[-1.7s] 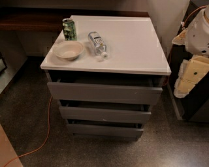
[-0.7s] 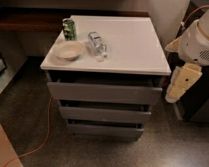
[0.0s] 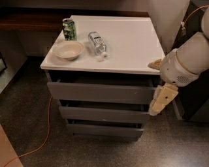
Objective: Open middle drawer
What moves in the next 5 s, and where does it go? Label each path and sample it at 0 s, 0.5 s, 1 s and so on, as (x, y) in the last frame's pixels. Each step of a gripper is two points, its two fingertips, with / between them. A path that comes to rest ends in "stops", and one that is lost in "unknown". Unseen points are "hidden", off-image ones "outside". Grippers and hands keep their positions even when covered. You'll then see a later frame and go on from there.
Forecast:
robot gripper: (149, 66)/(152, 114) (138, 79)/(143, 124) (133, 86)/(140, 129) (131, 91)/(139, 132) (130, 95)/(138, 135) (128, 102)/(136, 140) (126, 106)/(135, 142) (125, 108)/(134, 142) (126, 109)/(134, 141) (124, 109)/(132, 141) (123, 108)/(131, 139)

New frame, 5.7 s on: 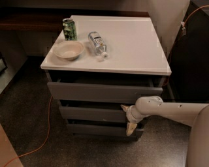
gray drawer: (104, 110) (104, 110) (104, 110) (104, 112) (104, 114) (104, 116) (104, 117) (104, 119) (104, 121) (104, 122) (104, 123)
robot gripper: (121, 105)/(128, 135) (121, 106)/(127, 134) (122, 107)/(126, 132) (122, 111)/(123, 125) (122, 115)/(123, 125) (122, 119)/(123, 128) (122, 121)/(123, 131) (122, 124)/(123, 134) (120, 126)/(121, 138) (118, 128)/(118, 141) (116, 130)/(115, 145)

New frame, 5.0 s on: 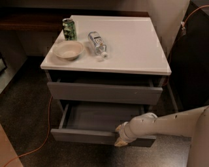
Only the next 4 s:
gray drawer: (104, 123) (104, 123) (104, 123) (104, 123) (104, 123) (104, 123) (104, 123) (103, 125) (103, 127)
robot gripper: (116, 130)/(115, 145) (113, 115)/(112, 148) (112, 113)/(111, 140) (112, 120)/(111, 129) (112, 123)/(112, 127) (113, 125)/(113, 128) (113, 128)/(113, 130) (113, 131)/(114, 134) (113, 136)/(113, 138)

